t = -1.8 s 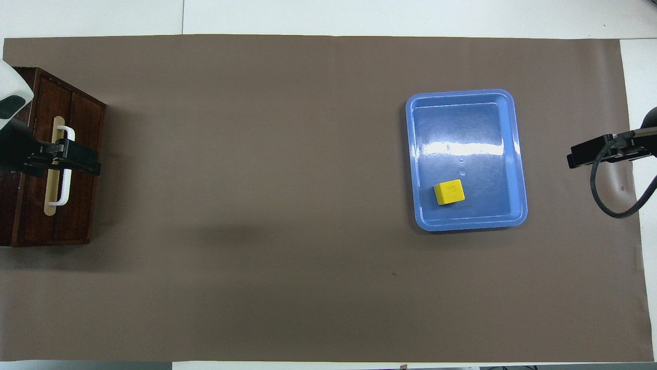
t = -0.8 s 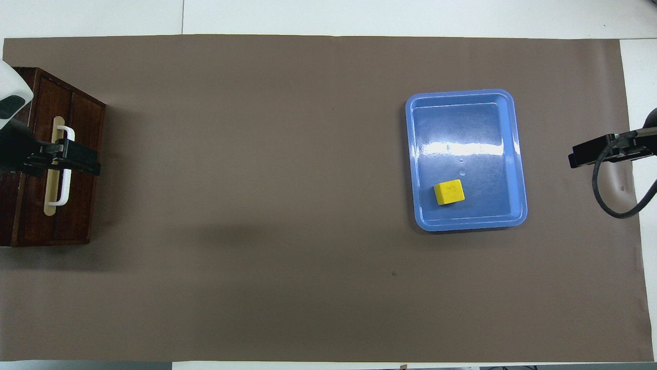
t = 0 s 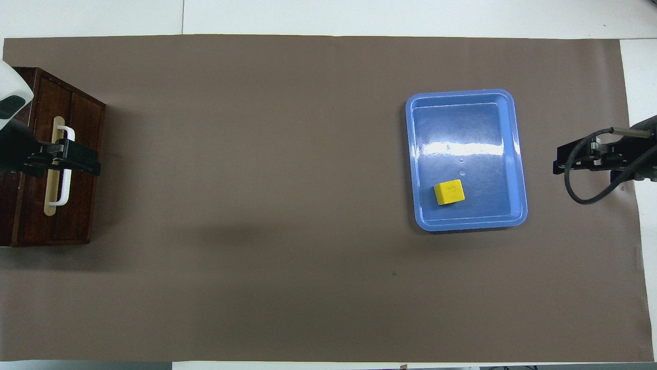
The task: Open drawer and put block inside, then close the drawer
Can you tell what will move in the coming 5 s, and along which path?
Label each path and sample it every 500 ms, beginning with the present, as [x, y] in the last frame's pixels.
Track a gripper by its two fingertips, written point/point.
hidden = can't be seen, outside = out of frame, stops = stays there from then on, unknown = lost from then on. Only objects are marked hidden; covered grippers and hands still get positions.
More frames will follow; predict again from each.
yellow block: [449, 192] [449, 192] [449, 192] [449, 192] [449, 192] [449, 192] [449, 192] [449, 191] [450, 186] [452, 174] [454, 164]
wooden drawer with white handle: [47, 161] [47, 161] [47, 161] [47, 161] [47, 161] [47, 161] [47, 161] [47, 161] [53, 161] [64, 160] [72, 160]
robot's left gripper: [95, 169]/[41, 171] [95, 169]/[41, 171] [95, 169]/[41, 171] [95, 169]/[41, 171] [97, 172]/[43, 173] [100, 174]/[45, 173] [104, 169]/[51, 165] [110, 164]/[62, 163] [115, 160]/[68, 158] [168, 159]/[124, 156] [186, 162]/[142, 160]
robot's right gripper: [610, 177]/[556, 168] [549, 201]/[512, 169] [487, 199]/[470, 160] [467, 208]/[454, 172] [466, 202]/[452, 167] [461, 204]/[447, 169] [460, 206]/[446, 172] [454, 200]/[445, 180] [454, 196]/[446, 176] [461, 180]/[452, 159] [472, 169]/[461, 146]

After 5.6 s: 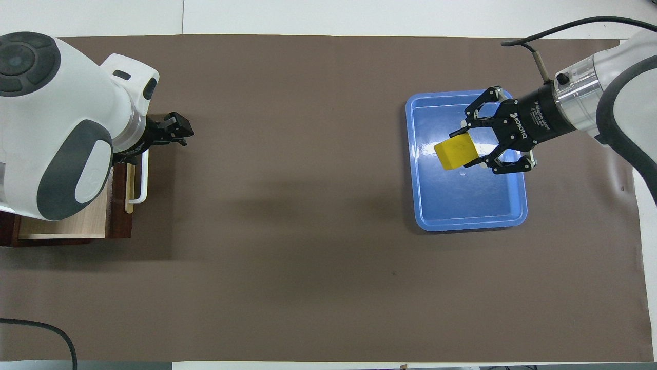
yellow block: [456, 152] [390, 151] [328, 155] [309, 169] [307, 171] [308, 171] [307, 170] [298, 166] [208, 149] [94, 143] [79, 166]
robot's left gripper: [180, 141]/[134, 157] [190, 132]/[169, 175] [211, 138]/[209, 187] [261, 139]/[270, 188] [286, 152]/[298, 198] [295, 154]/[307, 198] [298, 160]/[305, 187] [297, 159]/[304, 186] [204, 134]/[209, 162] [64, 130]/[64, 158] [84, 157]/[84, 181]
robot's right gripper: [465, 163]/[453, 137] [397, 164]/[388, 136] [332, 170]/[328, 141] [315, 182]/[311, 154] [312, 184]/[308, 155] [312, 184]/[308, 155] [313, 186]/[308, 157] [320, 186]/[315, 138] [341, 172]/[339, 122] [403, 151]/[397, 100] [475, 165]/[449, 118]

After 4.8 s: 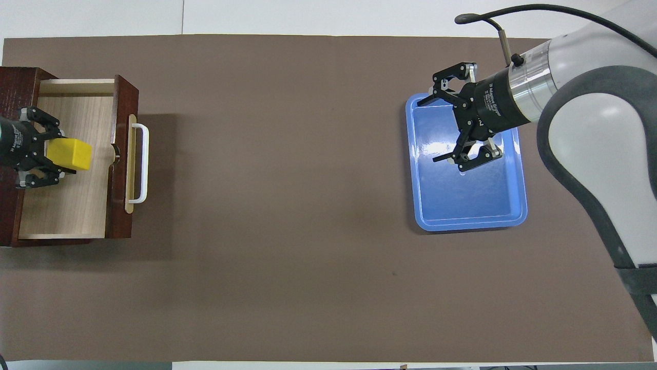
yellow block: [69, 154] [88, 177] [83, 177] [71, 177] [35, 179] hidden hidden hidden hidden hidden hidden
wooden drawer with white handle: [81, 159] [81, 159] [81, 159] [76, 160] [57, 161] [47, 161] stops
robot's left gripper: [67, 142]/[67, 168] [82, 160]/[81, 190] [112, 126]/[109, 171] [124, 134]/[120, 176] [65, 135]/[61, 177] [57, 131]/[49, 173] [61, 147]/[21, 186] [99, 175]/[45, 189] [98, 174]/[44, 180] [90, 173]/[35, 177] [89, 172]/[34, 177]
robot's right gripper: [434, 156]/[420, 106] [523, 171]/[486, 133] [603, 164]/[551, 153] [652, 156]/[592, 164] [643, 147]/[586, 156] [632, 161]/[578, 168] stops

